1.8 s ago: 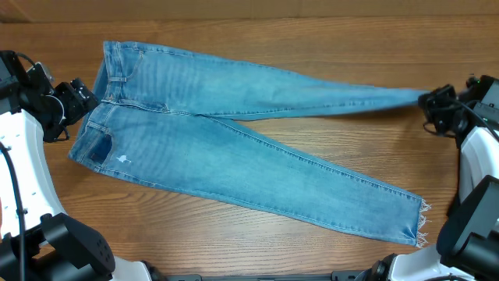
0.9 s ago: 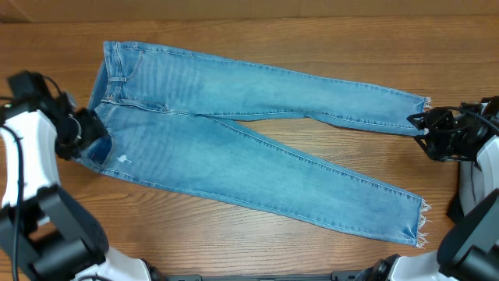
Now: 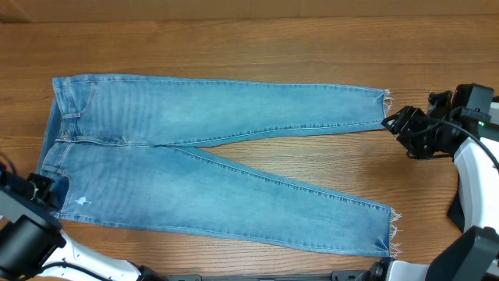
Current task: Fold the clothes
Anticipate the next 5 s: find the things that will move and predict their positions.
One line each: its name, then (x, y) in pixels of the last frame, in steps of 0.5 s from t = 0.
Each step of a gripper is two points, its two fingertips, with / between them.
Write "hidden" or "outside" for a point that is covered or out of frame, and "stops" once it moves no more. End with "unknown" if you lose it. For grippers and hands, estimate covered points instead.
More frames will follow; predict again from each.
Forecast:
light blue jeans: (191, 158) (191, 158) (191, 158) (191, 158) (190, 152) (189, 145) stops
robot's left gripper: (59, 208)/(59, 208) (92, 171)/(95, 167) (106, 135)/(112, 130) (133, 107)/(133, 107) (140, 95)/(143, 94) (131, 87)/(140, 84) (88, 70)/(112, 61) (55, 129)/(77, 115) (71, 158)/(93, 141) (57, 185)/(81, 160) (43, 203)/(56, 178)
robot's right gripper: (382, 123)/(397, 136) (355, 121)/(363, 127) (380, 137)/(381, 139) (364, 119)/(366, 121) (353, 127)/(356, 129) (360, 142)/(364, 145) (355, 193)/(359, 196) (351, 194)/(356, 198) (351, 172)/(352, 174) (377, 172)/(383, 182) (370, 185)/(378, 197)

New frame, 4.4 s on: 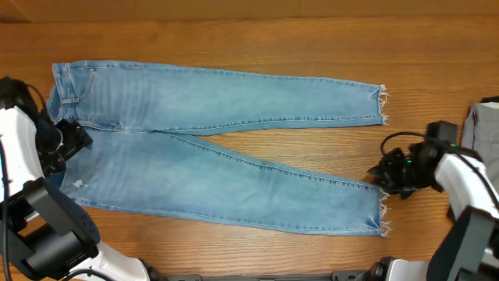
robot's left gripper: (62, 172)/(88, 150) (42, 205)/(55, 180) (48, 200)/(58, 181) (53, 192)/(56, 187) (53, 190)/(55, 186) (52, 189)/(55, 185) (53, 188)/(56, 184) (46, 177)/(47, 174) (28, 161)/(29, 159) (13, 188)/(13, 187) (5, 171)/(5, 171)
robot's right gripper: (370, 171)/(375, 180) (373, 182)/(380, 194) (369, 186)/(376, 199) (372, 187)/(381, 201) (375, 205)/(383, 221) (362, 228)/(367, 242) (365, 237)/(365, 238) (377, 218)/(377, 218) (401, 184)/(401, 184) (417, 181)/(418, 181) (407, 133)/(407, 133)

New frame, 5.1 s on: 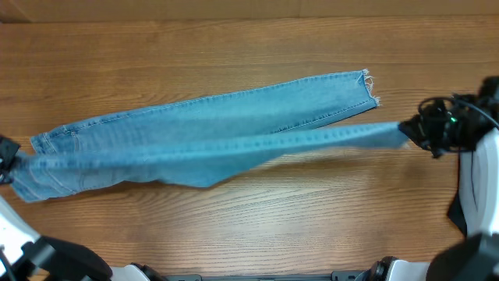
light blue jeans: (200, 139) (187, 134) (186, 134) stops
robot's left gripper: (7, 159)/(8, 158) (30, 115)/(33, 113) (41, 121)/(43, 119) (38, 121)/(41, 119) (25, 117)/(38, 107) (35, 147)/(55, 131) (60, 156)/(62, 154) (10, 159)/(29, 137) (51, 146)/(54, 143) (30, 157)/(30, 157) (30, 168)/(34, 156)
robot's right gripper: (398, 124)/(398, 124) (388, 95)/(388, 95) (379, 81)/(379, 81) (375, 69)/(384, 90) (365, 93)/(377, 113) (362, 116)/(371, 130) (344, 109)/(345, 110) (330, 117)/(331, 117) (321, 125)/(321, 125) (326, 123)/(327, 123) (340, 106)/(352, 113)

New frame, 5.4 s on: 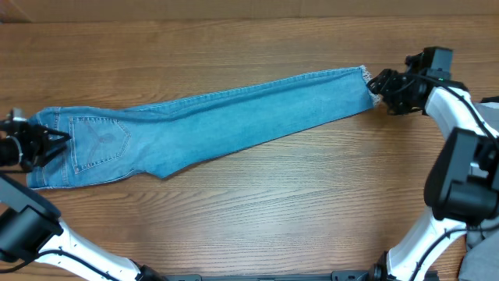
light blue jeans: (182, 132) (176, 133) (205, 138) (212, 140) stops
robot's left gripper: (68, 144)/(71, 135) (63, 127)/(68, 119) (69, 123)/(75, 115) (120, 109)/(120, 109) (177, 108)/(177, 108) (201, 117)/(201, 117) (174, 110)/(174, 110) (184, 108)/(186, 108) (177, 112)/(180, 112) (132, 126)/(134, 125) (113, 158)/(113, 158)
robot's right gripper: (366, 86)/(381, 98) (352, 106)/(352, 106) (398, 141)/(407, 152) (369, 104)/(369, 104) (280, 116)/(280, 116) (277, 111)/(277, 111) (290, 115)/(290, 115) (285, 153)/(285, 153) (288, 163)/(288, 163) (290, 171)/(292, 172) (293, 142)/(296, 144)

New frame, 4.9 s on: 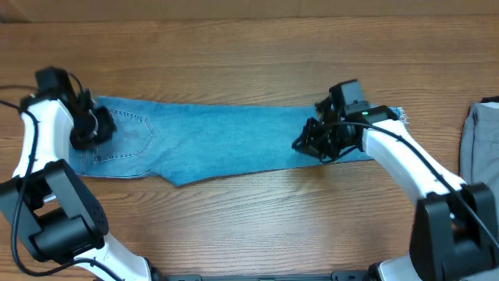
light blue jeans: (212, 139) (212, 140) (212, 141) (212, 141) (212, 141) (212, 141) (212, 142) (209, 145) (206, 148) (200, 151) (193, 155)
robot's left gripper: (111, 141)/(112, 140) (104, 174)/(104, 173) (54, 126)/(68, 114) (49, 123)/(74, 108) (50, 125)/(67, 114) (59, 132)/(59, 132) (37, 149)/(49, 137) (63, 161)/(63, 160) (43, 185)/(44, 182) (34, 169)/(35, 166) (73, 184)/(73, 184)
robot's right gripper: (293, 146)/(296, 147) (290, 140)/(297, 142) (239, 154)/(245, 154) (235, 181)/(238, 182) (236, 182)/(239, 183) (236, 182)/(239, 183) (235, 181)/(241, 183) (245, 179)/(250, 181) (255, 172)/(261, 175) (268, 162)/(275, 166) (270, 150)/(276, 154)

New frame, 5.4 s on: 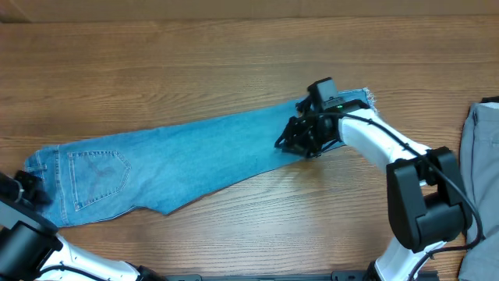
light blue jeans: (187, 158) (198, 160) (208, 161) (218, 162) (210, 152) (207, 149) (207, 149) (207, 149) (212, 148) (203, 148) (194, 148)
robot's left gripper: (51, 201)/(51, 200) (94, 141)/(95, 141) (111, 144)/(114, 142) (119, 148)/(119, 148) (113, 132)/(113, 132) (85, 88)/(86, 87) (65, 74)/(85, 63) (81, 90)/(98, 80) (82, 92)/(98, 83) stops
robot's right gripper: (278, 145)/(284, 147) (349, 116)/(350, 117) (366, 137)/(367, 137) (387, 147)/(387, 148) (392, 123)/(393, 124) (392, 120)/(404, 131) (394, 136)/(411, 154) (378, 147)/(385, 154) (389, 143)/(389, 143) (356, 131)/(356, 131) (301, 140)/(302, 140)

